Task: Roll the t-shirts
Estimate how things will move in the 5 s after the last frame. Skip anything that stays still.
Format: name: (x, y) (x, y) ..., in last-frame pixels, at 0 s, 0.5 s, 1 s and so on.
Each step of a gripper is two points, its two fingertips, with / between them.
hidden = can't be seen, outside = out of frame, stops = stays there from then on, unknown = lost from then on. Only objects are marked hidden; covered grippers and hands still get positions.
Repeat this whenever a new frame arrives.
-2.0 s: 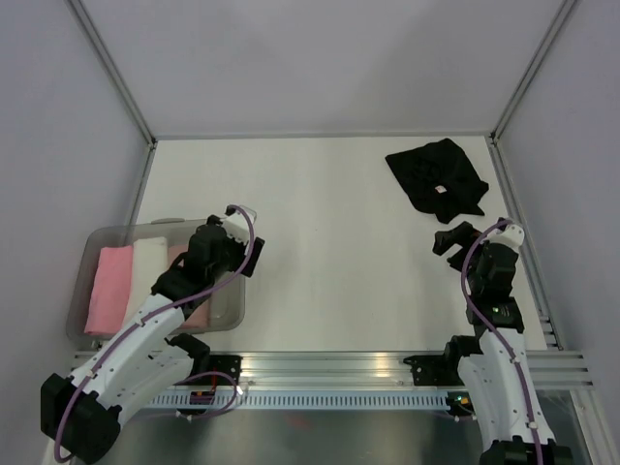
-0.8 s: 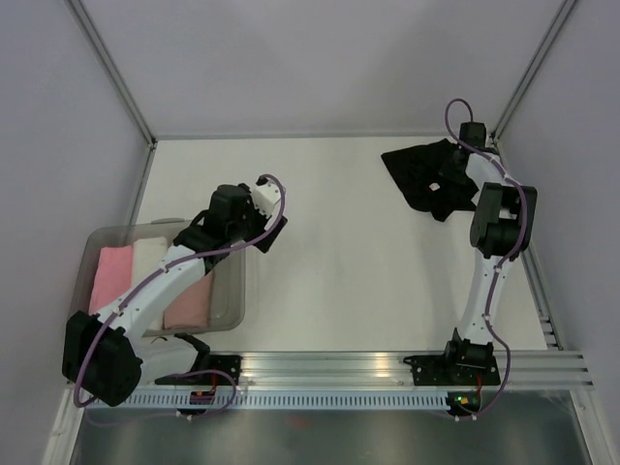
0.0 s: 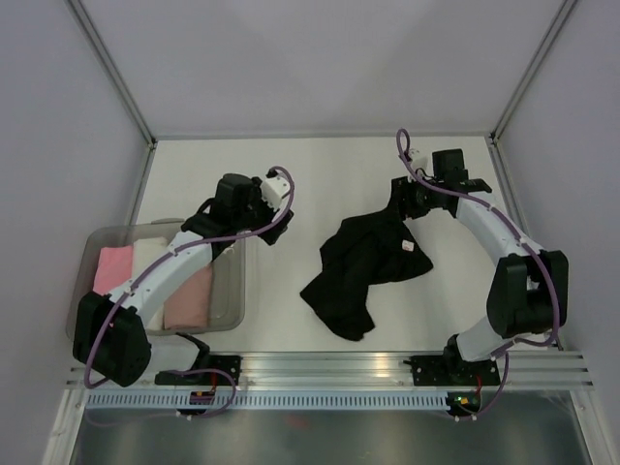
black t-shirt: (362, 266) (369, 268) (366, 270) (363, 268) (365, 268) (372, 266) (376, 268) (381, 266) (393, 208) (393, 131) (373, 169)
robot's left gripper: (267, 207)/(286, 227) (295, 254)/(303, 281) (269, 246)/(286, 266) (260, 244)/(281, 261) (265, 245)/(284, 262) (296, 232)/(312, 254) (335, 248)/(352, 271) (333, 256)/(345, 270) (317, 196)/(317, 196) (313, 89)/(313, 89) (304, 219)/(306, 246)
robot's right gripper: (384, 216)/(396, 213) (391, 215)/(406, 215) (328, 249)/(346, 240) (310, 255)/(323, 246) (319, 244)/(319, 244) (388, 199)/(388, 199) (423, 204)/(423, 204) (446, 200)/(446, 200) (471, 143)/(471, 143) (519, 47)/(519, 47) (448, 228)/(448, 228)

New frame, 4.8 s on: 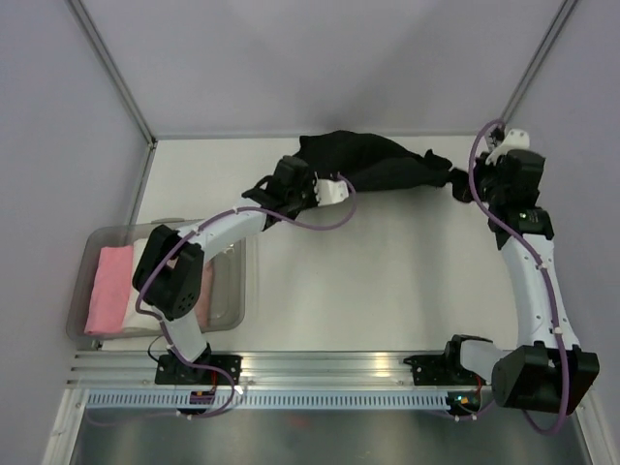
black t-shirt: (373, 165) (373, 178) (372, 191) (372, 198) (372, 201) (371, 193) (385, 167) (398, 157) (393, 108) (392, 91) (383, 188)
robot's left gripper: (308, 186)/(311, 196) (295, 228)/(296, 253) (289, 234)/(290, 244) (277, 233)/(277, 233) (274, 233)/(274, 233) (272, 232)/(272, 232) (274, 143)/(274, 143) (255, 98)/(255, 98) (251, 41)/(251, 41) (254, 64)/(254, 64) (263, 224)/(263, 224)
robot's right gripper: (467, 177)/(467, 177) (437, 238)/(437, 238) (438, 234)/(438, 234) (406, 258)/(432, 265) (437, 261)/(447, 269) (439, 265)/(439, 265) (521, 136)/(521, 136) (535, 102)/(535, 102) (510, 22)/(510, 22) (514, 57)/(514, 57) (457, 246)/(457, 246)

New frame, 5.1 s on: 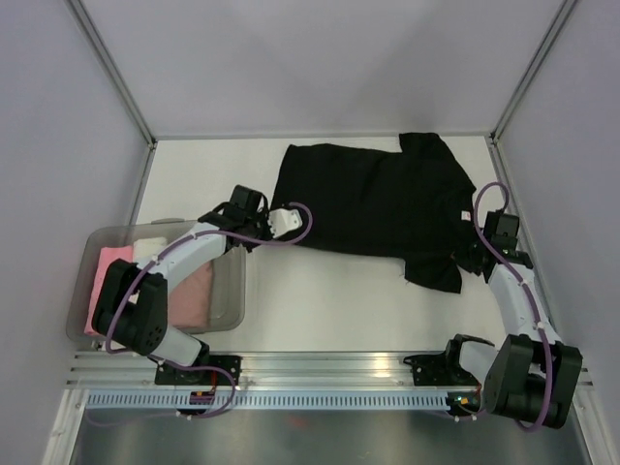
robot's left gripper: (262, 236)/(262, 236) (262, 249)/(262, 249) (269, 229)/(269, 229) (270, 226)/(270, 226) (265, 223)/(270, 233) (263, 209)/(269, 219) (274, 220)/(278, 227) (271, 215)/(275, 221) (269, 215)/(275, 225) (267, 227)/(270, 244) (270, 232)/(272, 249)
robot's right gripper: (453, 257)/(453, 257) (453, 267)/(453, 267) (453, 231)/(453, 231) (449, 224)/(449, 225) (462, 209)/(470, 213) (453, 236)/(453, 236) (460, 244)/(460, 244) (469, 237)/(469, 237) (483, 236)/(483, 236) (478, 237)/(493, 248) (463, 250)/(477, 261)

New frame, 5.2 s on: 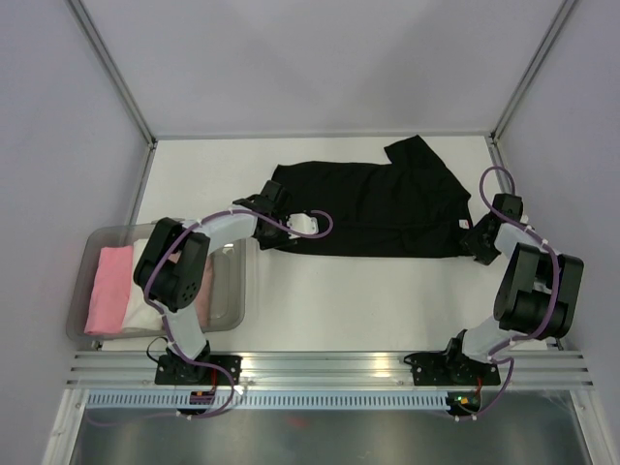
black t-shirt: (376, 206) (374, 215) (371, 239) (371, 251) (371, 251) (371, 251) (371, 251) (370, 252) (368, 257) (366, 267) (367, 269)
robot's left gripper: (271, 231)/(273, 246) (270, 245)/(270, 245) (263, 282)/(263, 282) (260, 278)/(262, 291) (266, 191)/(276, 200) (258, 201)/(269, 209) (264, 212)/(270, 216) (268, 217)/(268, 217) (262, 227)/(262, 227) (259, 244)/(259, 244) (260, 250)/(260, 250)
robot's right gripper: (465, 249)/(475, 258) (476, 257)/(476, 257) (483, 277)/(483, 277) (484, 278)/(495, 298) (472, 169)/(493, 182) (427, 180)/(444, 183) (426, 184)/(430, 184) (427, 193)/(427, 193) (445, 215)/(445, 215) (455, 243)/(455, 243) (449, 270)/(449, 270)

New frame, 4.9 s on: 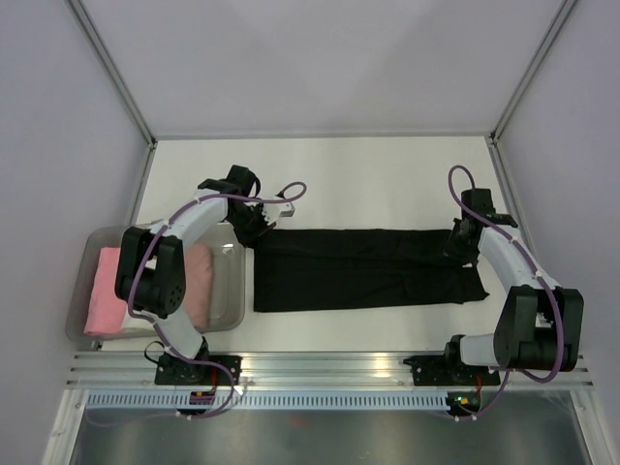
black t-shirt: (366, 268) (369, 270) (370, 271) (370, 271) (370, 271) (366, 266) (359, 257) (352, 248) (350, 239) (352, 230) (349, 224)
robot's left gripper: (260, 248)/(260, 248) (261, 251)/(261, 251) (261, 252)/(262, 255) (257, 248)/(258, 264) (275, 231)/(277, 241) (268, 244)/(270, 254) (273, 257)/(275, 268) (278, 284)/(278, 297) (276, 252)/(278, 264) (267, 277)/(268, 290) (295, 282)/(294, 295)
robot's right gripper: (451, 261)/(451, 261) (455, 271)/(455, 271) (461, 272)/(461, 272) (465, 253)/(477, 260) (461, 249)/(461, 249) (454, 235)/(454, 235) (428, 190)/(428, 190) (394, 167)/(394, 168) (425, 192)/(425, 192) (414, 183)/(414, 183) (384, 158)/(384, 158)

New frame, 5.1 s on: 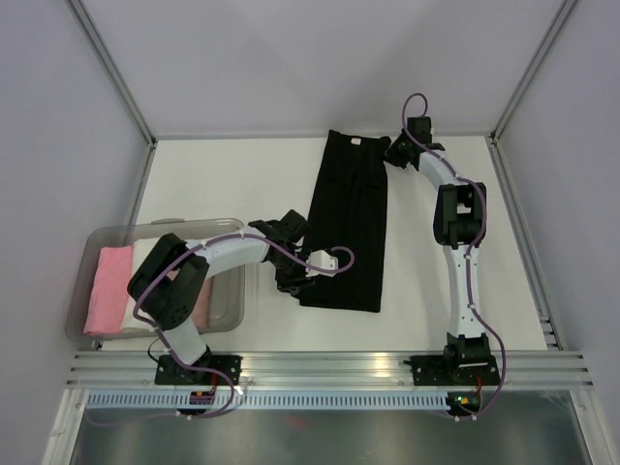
black t-shirt: (348, 224) (348, 224) (347, 224) (347, 224) (347, 224) (347, 221) (348, 216) (349, 211) stops
robot's left gripper: (298, 281)/(297, 294) (285, 281)/(284, 296) (287, 289)/(280, 306) (296, 292)/(286, 308) (299, 291)/(292, 302) (298, 293)/(298, 293) (304, 272)/(304, 272) (303, 260)/(303, 260) (306, 255)/(306, 255) stops
robot's right gripper: (384, 157)/(385, 158) (413, 162)/(420, 166) (371, 239)/(382, 233) (370, 309)/(370, 291) (371, 306)/(369, 298) (370, 299)/(370, 299) (372, 283)/(372, 283) (373, 271)/(373, 271) (381, 261)/(387, 255) (361, 260)/(363, 259) (365, 253)/(375, 251)

